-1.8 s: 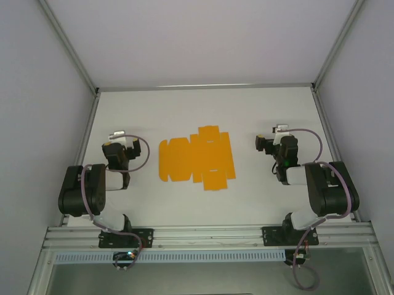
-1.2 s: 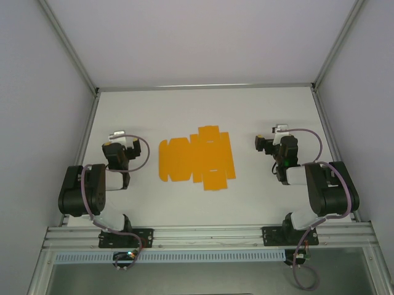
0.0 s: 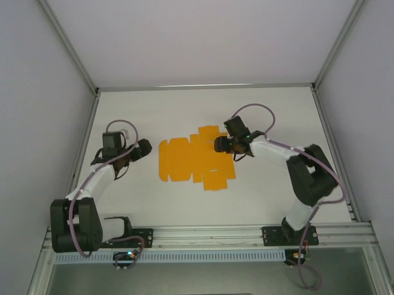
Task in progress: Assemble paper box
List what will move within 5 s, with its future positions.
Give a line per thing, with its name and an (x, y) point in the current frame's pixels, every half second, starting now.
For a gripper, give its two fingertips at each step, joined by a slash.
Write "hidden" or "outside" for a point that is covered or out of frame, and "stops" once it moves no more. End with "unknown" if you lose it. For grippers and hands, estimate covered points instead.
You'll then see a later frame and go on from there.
orange paper box blank: (198, 158) (196, 157) (195, 156) (194, 155) (195, 153) (198, 150) (200, 147) (198, 148) (201, 125) (203, 127) (206, 131)
robot's left gripper: (130, 153)/(147, 144) (145, 163)/(160, 153) (158, 159)/(170, 150) (152, 150)/(167, 142) (155, 157)/(170, 149) (160, 155)/(171, 147) (172, 139)/(178, 136) (174, 142)/(175, 142) (171, 127)/(171, 127) (171, 128)/(172, 128) (179, 131)/(180, 131)
robot's right gripper: (218, 143)/(229, 144) (219, 148)/(227, 149) (219, 147)/(225, 148) (218, 147)/(225, 148) (218, 147)/(225, 148) (221, 146)/(227, 147) (221, 145)/(227, 147) (222, 150)/(231, 152) (242, 138)/(251, 138) (241, 129)/(242, 129) (232, 132)/(232, 132)

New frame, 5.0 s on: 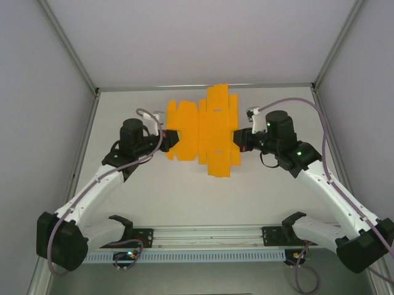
orange paper box blank: (206, 131) (207, 136) (201, 140) (205, 150) (207, 157) (208, 157) (206, 159) (206, 162) (205, 162) (202, 160) (202, 159)
robot's left gripper: (180, 132)/(180, 132) (184, 137)/(185, 137) (178, 145)/(180, 145) (156, 166)/(176, 161) (157, 138)/(173, 130) (177, 132)/(188, 125) (188, 136)/(198, 131) (194, 132)/(200, 126) (193, 133)/(199, 126) (167, 150)/(180, 148) (180, 146)/(188, 149)
robot's right gripper: (232, 132)/(232, 132) (234, 133)/(234, 133) (221, 130)/(221, 130) (213, 134)/(213, 134) (206, 132)/(206, 132) (207, 131)/(207, 131) (208, 132)/(208, 132) (210, 134)/(210, 134) (213, 136)/(213, 136) (219, 131)/(219, 131) (219, 134)/(219, 134)

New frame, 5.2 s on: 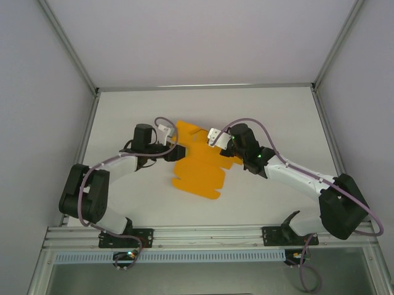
orange paper box blank: (203, 159) (204, 158) (199, 160) (196, 162) (199, 164) (201, 166) (201, 166) (201, 167) (201, 169) stops
robot's left gripper: (183, 147)/(189, 150) (187, 149)/(188, 149) (185, 148)/(187, 148) (180, 146)/(189, 148) (183, 149)/(189, 152) (185, 155)/(187, 156) (186, 154)/(186, 155) (179, 154)/(185, 154) (158, 158)/(173, 156) (159, 149)/(171, 147) (174, 144)/(184, 147)
robot's right gripper: (218, 133)/(219, 133) (219, 133)/(219, 133) (212, 139)/(212, 139) (211, 139)/(211, 139) (213, 140)/(214, 140) (215, 139)/(215, 139) (211, 143)/(211, 143) (203, 154)/(203, 154) (204, 143)/(204, 143) stops

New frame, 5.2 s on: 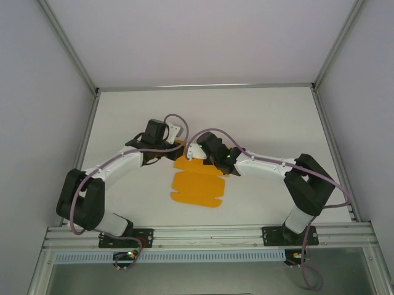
orange paper box blank: (201, 171) (198, 168) (199, 165) (200, 163) (200, 161) (197, 158) stops
robot's left gripper: (179, 146)/(182, 147) (180, 143)/(180, 143) (182, 145)/(182, 145) (183, 145)/(184, 145) (161, 141)/(180, 143) (135, 137)/(151, 131) (162, 154)/(165, 152) (170, 152)/(171, 152) (183, 148)/(183, 148) (191, 149)/(191, 149) (183, 150)/(188, 150)
robot's right gripper: (204, 144)/(204, 144) (215, 143)/(215, 141) (212, 144)/(212, 143) (211, 141)/(211, 141) (211, 134)/(211, 133) (208, 136)/(208, 136) (209, 134)/(209, 134) stops

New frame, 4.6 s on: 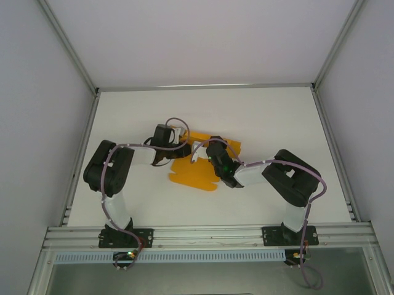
robot's left gripper: (192, 149)/(192, 149) (174, 144)/(183, 144) (131, 131)/(149, 124) (163, 128)/(171, 126) (176, 142)/(180, 144) (177, 142)/(179, 143) (183, 145)/(188, 146) (142, 138)/(162, 134) (169, 140)/(176, 140) (181, 150)/(186, 152) (177, 149)/(182, 152)

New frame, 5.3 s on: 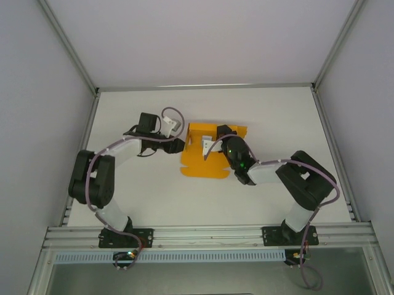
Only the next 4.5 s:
robot's left gripper: (181, 142)/(186, 144) (183, 135)/(188, 137) (186, 135)/(191, 139) (193, 138)/(199, 143) (187, 140)/(193, 144) (184, 140)/(191, 145) (158, 129)/(171, 131) (175, 135)/(183, 138) (188, 137)/(194, 141) (194, 140)/(200, 145)

